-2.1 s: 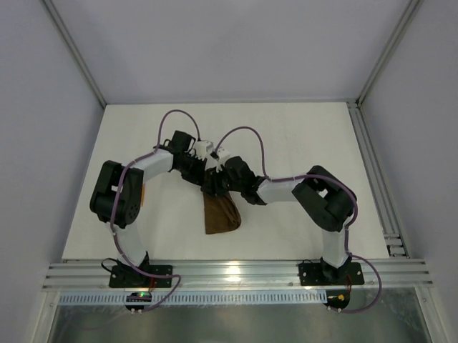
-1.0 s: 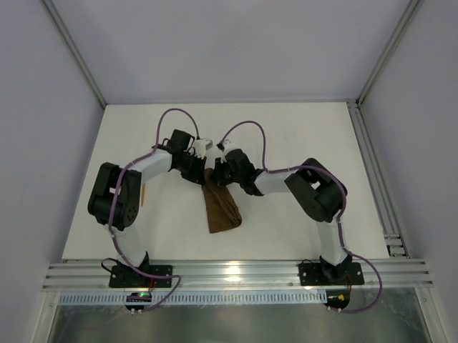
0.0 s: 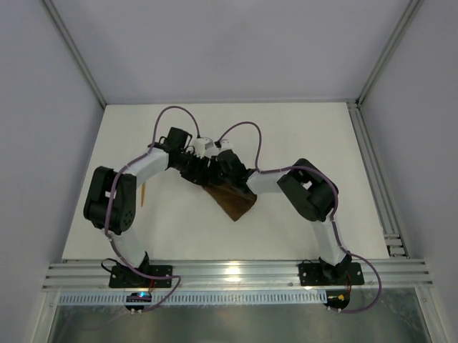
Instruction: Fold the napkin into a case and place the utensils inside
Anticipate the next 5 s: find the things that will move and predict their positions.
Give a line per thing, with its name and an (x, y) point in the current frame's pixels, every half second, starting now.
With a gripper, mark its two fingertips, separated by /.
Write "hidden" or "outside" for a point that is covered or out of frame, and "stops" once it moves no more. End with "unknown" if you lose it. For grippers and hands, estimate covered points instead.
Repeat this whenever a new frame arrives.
brown cloth napkin: (229, 194) (226, 193) (226, 193) (226, 193) (226, 193) (219, 196) (215, 198) (213, 196) (213, 194) stops
robot's left gripper: (202, 181)/(207, 184) (198, 171)/(205, 174) (200, 178)/(201, 179) (200, 178)/(201, 178) (200, 178)/(201, 178) (200, 178)/(201, 178) (201, 178)/(201, 178) (197, 175)/(204, 178) (186, 166)/(192, 170) (196, 213)/(195, 222) (208, 208)/(206, 216)
robot's right gripper: (205, 176)/(205, 176) (205, 176)/(205, 176) (204, 175)/(205, 175) (219, 178)/(233, 173) (235, 197)/(240, 193) (228, 203)/(228, 203) (222, 212)/(222, 211) (222, 210)/(222, 210) (224, 206)/(224, 206) stops

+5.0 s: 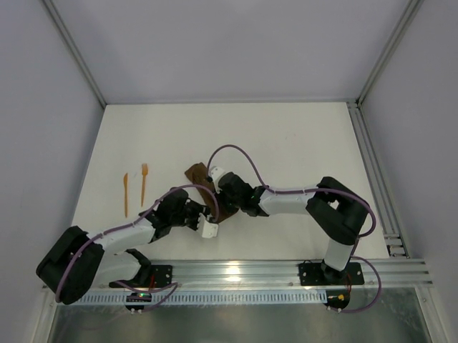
robot's left gripper: (208, 207)/(207, 216) (211, 206)/(210, 207) (211, 206)/(211, 206) (209, 205)/(209, 207) (206, 204)/(206, 208) (191, 177)/(194, 181) (196, 170)/(200, 173) (196, 172)/(197, 172) (196, 172)/(197, 173) (197, 172)/(198, 173) (196, 177)/(197, 177)
robot's right gripper: (221, 203)/(221, 203) (222, 202)/(222, 202) (217, 198)/(217, 198) (215, 205)/(215, 205) (213, 203)/(213, 203) (212, 203)/(212, 202) (212, 202)/(212, 202) (211, 209)/(219, 201) (216, 196)/(216, 196) (210, 209)/(210, 209) (222, 213)/(225, 209)

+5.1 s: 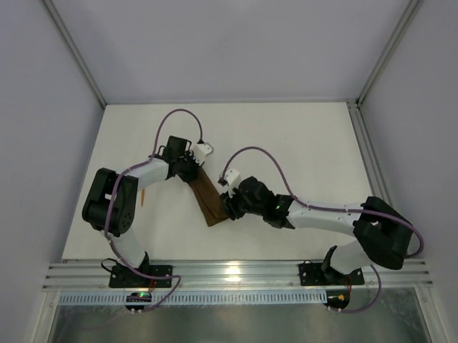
brown cloth napkin: (208, 196) (209, 199) (209, 199) (209, 202) (210, 204) (211, 207) (219, 205) (230, 203) (254, 202) (284, 195) (283, 190)
robot's left gripper: (197, 177)/(197, 178) (198, 180)/(198, 180) (197, 180)/(198, 181) (194, 169)/(198, 173) (192, 183)/(194, 186) (197, 181)/(200, 184) (197, 173)/(202, 177) (198, 176)/(202, 180) (192, 171)/(197, 175) (187, 168)/(192, 172) (181, 165)/(186, 169)
robot's right gripper: (222, 208)/(227, 201) (212, 189)/(222, 185) (207, 184)/(208, 184) (211, 188)/(212, 187) (209, 189)/(210, 189) (211, 189)/(212, 189) (213, 189)/(215, 189) (226, 184)/(227, 184) (248, 186)/(250, 185) (284, 172)/(286, 171) (280, 175)/(281, 173)

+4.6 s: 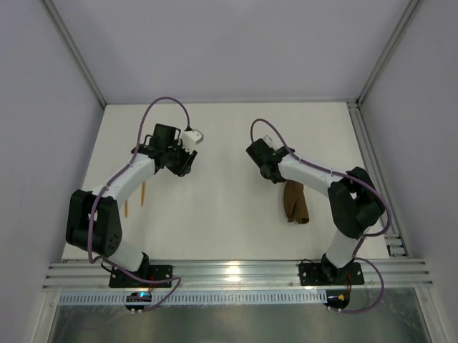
brown cloth napkin: (293, 193) (277, 191) (254, 195) stops
orange plastic fork: (144, 184) (144, 184) (144, 184) (144, 184) (144, 184) (144, 184) (143, 184) (152, 185) (177, 188) hidden hidden
robot's left gripper: (185, 167)/(190, 171) (178, 162)/(183, 166) (168, 158)/(175, 162) (166, 154)/(173, 158) (161, 154)/(168, 158) (145, 160)/(153, 163) (139, 184)/(147, 186) (143, 190)/(143, 190) (176, 196)/(176, 197) (194, 207)/(194, 207) (197, 207)/(197, 207)
robot's right gripper: (294, 173)/(295, 172) (258, 180)/(258, 179) (233, 193)/(236, 185) (222, 202)/(231, 191) (254, 211)/(254, 211) (250, 214)/(250, 214) (248, 195)/(250, 194) (253, 195)/(256, 193) (226, 166)/(240, 156) (216, 201)/(223, 196) (222, 221)/(225, 217)

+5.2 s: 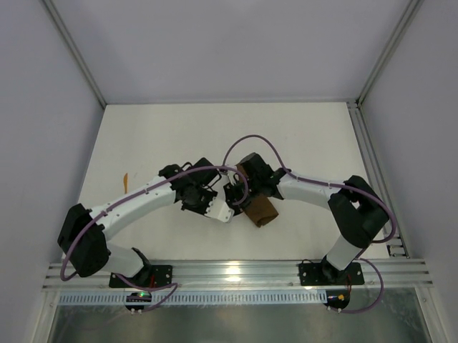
orange plastic fork: hidden hidden (260, 199) (264, 204) (268, 209) (263, 202) (257, 193) stops
robot's left gripper: (199, 206)/(198, 207) (212, 186)/(207, 206) (229, 154)/(235, 167) (234, 170)/(241, 180) (235, 171)/(242, 180) (236, 171)/(242, 180) (236, 171)/(242, 180) (236, 171)/(242, 180) (202, 139)/(216, 155) (103, 207)/(128, 210) (115, 203)/(132, 205)
robot's right gripper: (222, 218)/(223, 218) (235, 216)/(235, 216) (272, 215)/(272, 215) (276, 227)/(276, 227) (278, 223)/(278, 223) (274, 213)/(274, 213) (266, 204)/(266, 204) (259, 202)/(263, 206) (254, 188)/(273, 195) (268, 175)/(292, 177) (273, 177)/(298, 177)

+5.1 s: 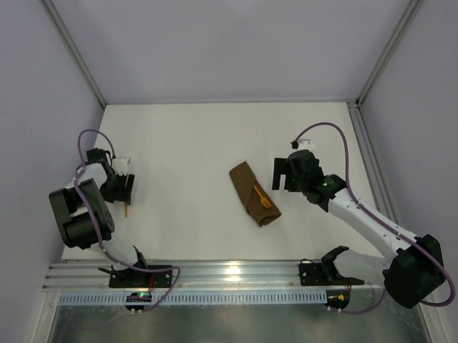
orange plastic knife: (126, 194) (131, 192) (156, 192) (204, 208) (207, 212) (209, 212) (238, 202) (262, 205) (266, 212) (261, 208) (255, 202)
robot's left gripper: (115, 202)/(130, 203) (128, 196)/(129, 196) (157, 191)/(158, 191) (197, 208)/(197, 208) (200, 212)/(200, 213) (201, 210)/(201, 212) (216, 185)/(215, 205) (227, 163)/(231, 170) (234, 172)/(239, 179) (236, 176)/(240, 181) (237, 176)/(240, 181)
robot's right gripper: (274, 180)/(299, 181) (274, 181)/(299, 181) (269, 180)/(292, 175) (232, 194)/(239, 184) (225, 220)/(227, 215) (225, 219)/(225, 219) (244, 216)/(244, 216) (273, 216)/(273, 216) (273, 227)/(273, 227) (267, 222)/(267, 222) (261, 213)/(261, 213)

